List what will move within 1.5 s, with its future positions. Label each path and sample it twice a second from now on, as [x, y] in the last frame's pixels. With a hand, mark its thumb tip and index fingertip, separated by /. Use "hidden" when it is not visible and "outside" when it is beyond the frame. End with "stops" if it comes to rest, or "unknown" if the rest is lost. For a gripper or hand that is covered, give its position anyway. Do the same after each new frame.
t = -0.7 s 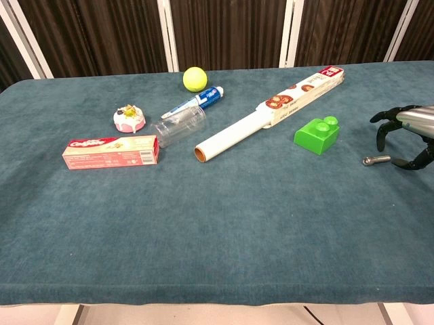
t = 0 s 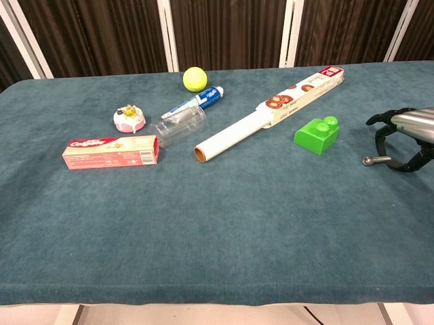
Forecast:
silver metal bolt: [376, 160] [374, 160] [368, 155] [365, 154]
five-fingered robot hand: [387, 162]/[383, 155] [384, 161]/[382, 155] [377, 153]/[374, 146] [376, 150]/[369, 142]

